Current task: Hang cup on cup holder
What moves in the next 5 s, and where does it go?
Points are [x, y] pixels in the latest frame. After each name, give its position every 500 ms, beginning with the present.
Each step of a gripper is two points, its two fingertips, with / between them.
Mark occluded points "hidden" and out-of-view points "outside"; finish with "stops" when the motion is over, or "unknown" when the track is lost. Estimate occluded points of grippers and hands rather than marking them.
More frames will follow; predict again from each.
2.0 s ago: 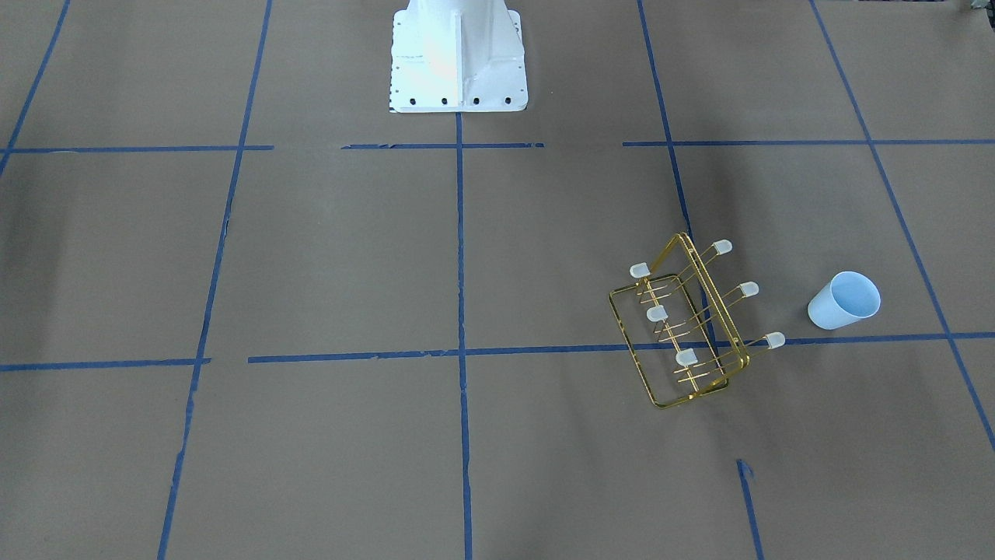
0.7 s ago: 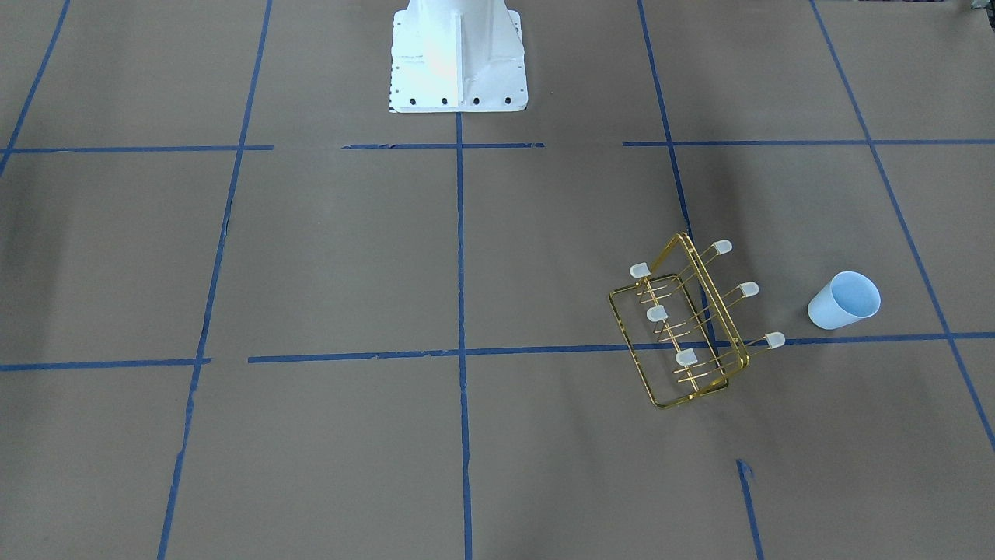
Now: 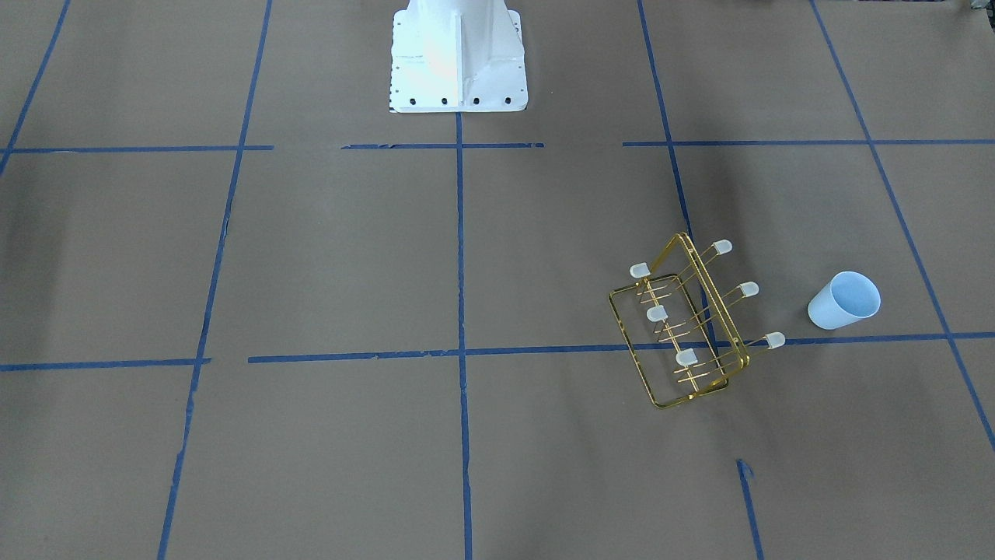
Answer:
robot's left gripper: outside outside outside outside outside outside/[933, 251] [912, 258]/[855, 258] [897, 243]/[845, 249] [866, 228]/[815, 232] [868, 233]/[817, 240] [861, 242]/[809, 249]

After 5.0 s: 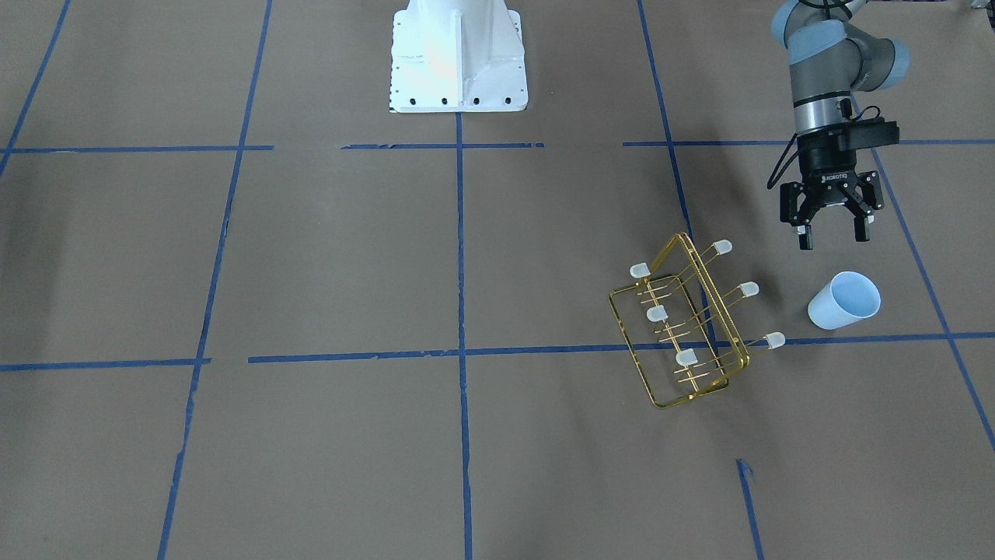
robot's left gripper: [861, 242]/[809, 250] [845, 252]/[794, 258] [858, 260]/[807, 265] [863, 278]/[811, 283] [865, 300]/[812, 303] [873, 314]/[820, 317] [869, 321]/[819, 323] [864, 325]/[818, 327] [861, 326]/[816, 328] [852, 328]/[814, 328] [837, 323]/[800, 321]

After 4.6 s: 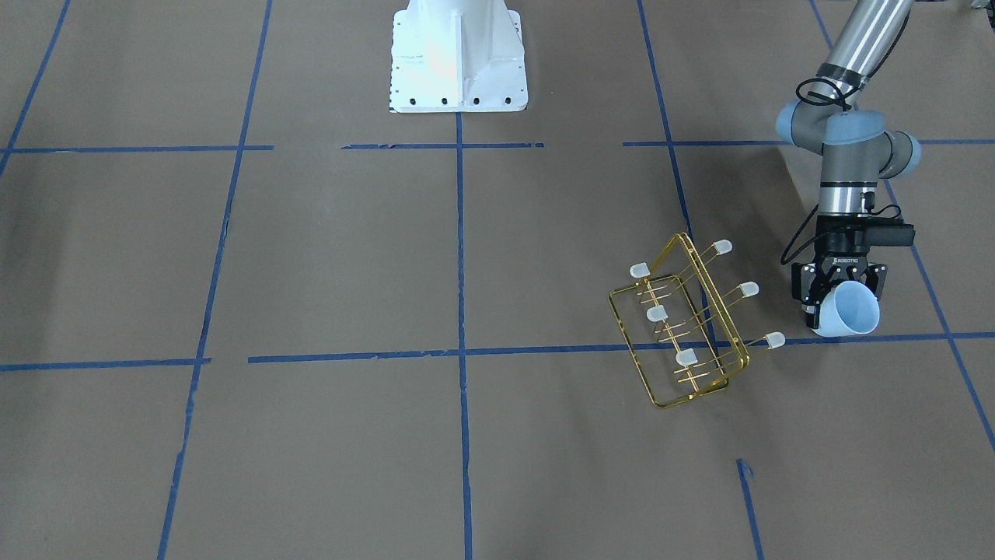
light blue cup: [846, 310] [854, 284] [862, 258] [868, 239] [872, 229] [865, 218] [897, 208] [917, 194] [908, 170] [896, 149] [856, 170]
robot's left gripper: [850, 327]/[813, 328] [836, 320]/[797, 316] [857, 286]/[810, 277] [898, 269]/[841, 263] [904, 262]/[846, 258] [899, 251]/[843, 248] [928, 236]/[877, 242] [954, 212]/[937, 227] [948, 181]/[951, 196] [917, 146]/[938, 159] [868, 157]/[894, 170]

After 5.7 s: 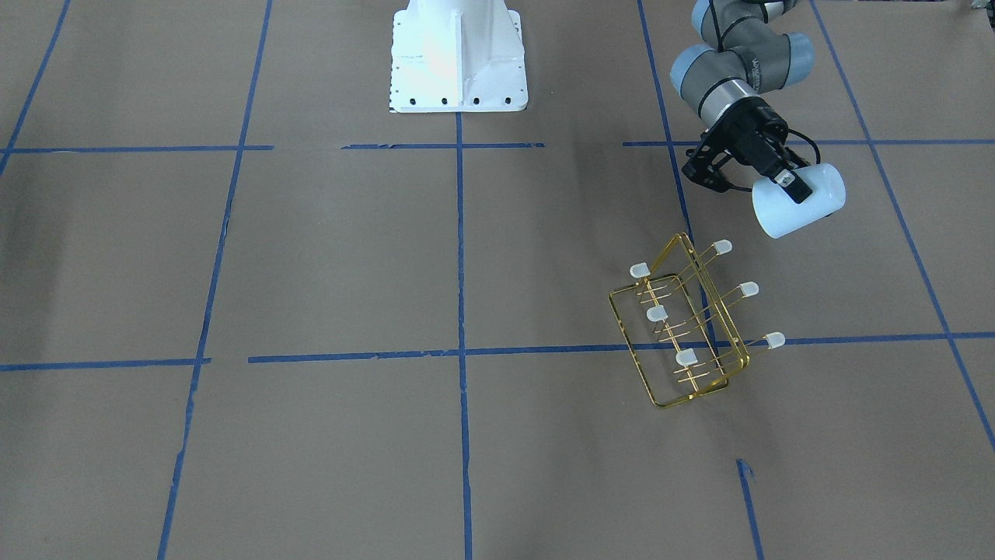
light blue cup: [798, 201] [783, 214] [769, 227] [764, 232] [757, 234] [748, 233] [741, 233] [736, 235] [731, 238] [724, 246] [717, 255]
robot's left gripper: [807, 200]/[834, 211] [786, 219]/[813, 229] [775, 228]/[804, 237] [767, 234]/[796, 243] [764, 237]/[793, 245] [753, 235]/[783, 243] [744, 235]/[774, 242] [739, 237]/[769, 244] [733, 239]/[763, 247] [730, 238]/[762, 247] [724, 232]/[763, 246]

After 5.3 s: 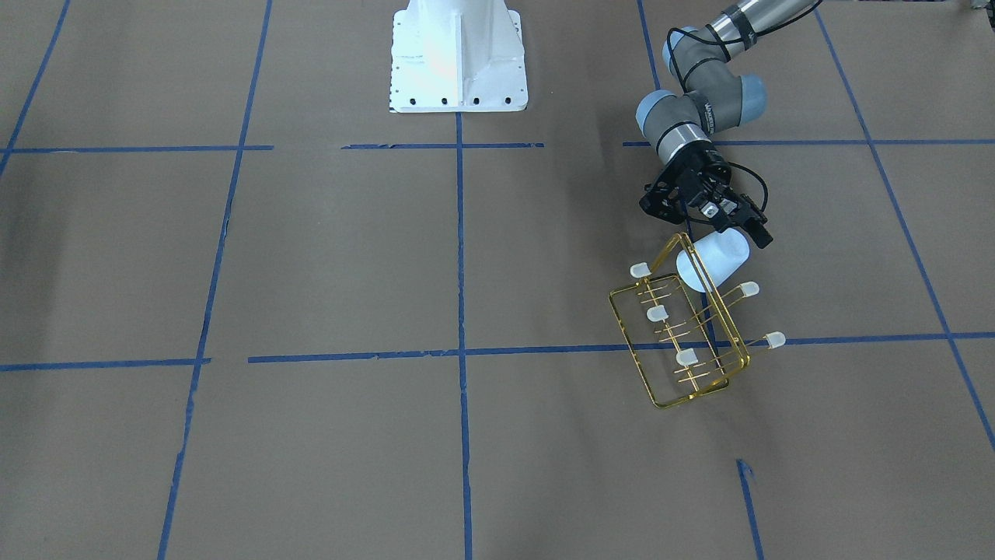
robot's left gripper: [728, 230]/[767, 244] [758, 210]/[794, 226] [804, 180]/[824, 209] [848, 161]/[821, 208] [867, 160]/[804, 202] [850, 170]/[776, 188] [807, 190]/[746, 183] [812, 190]/[755, 180] [821, 203]/[762, 188] [887, 213]/[825, 200] [968, 211]/[905, 204]

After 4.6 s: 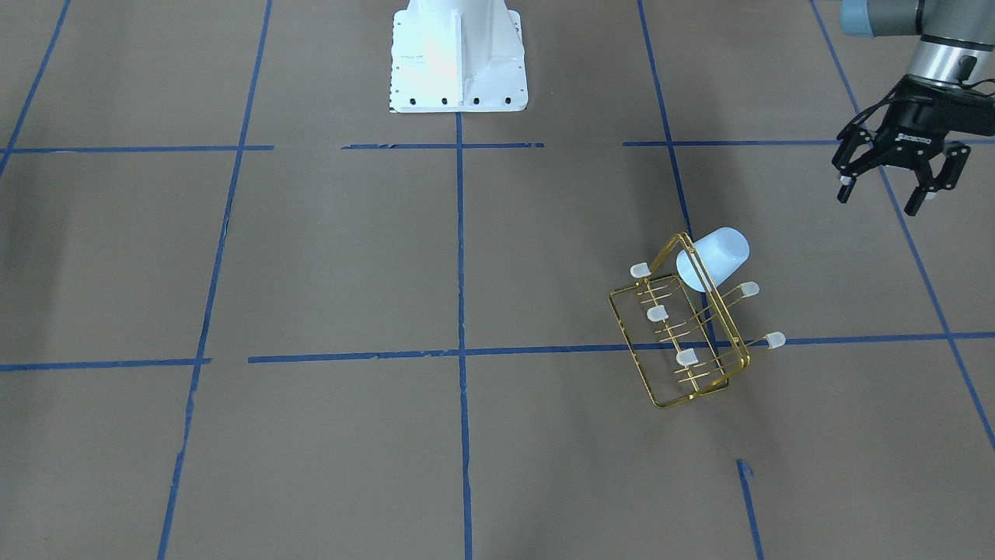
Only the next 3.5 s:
robot's left gripper: [907, 215]/[844, 203] [977, 206]/[915, 200] outside/[974, 184] outside/[986, 167] outside/[974, 165] outside/[977, 171] outside/[982, 171] outside/[986, 171]

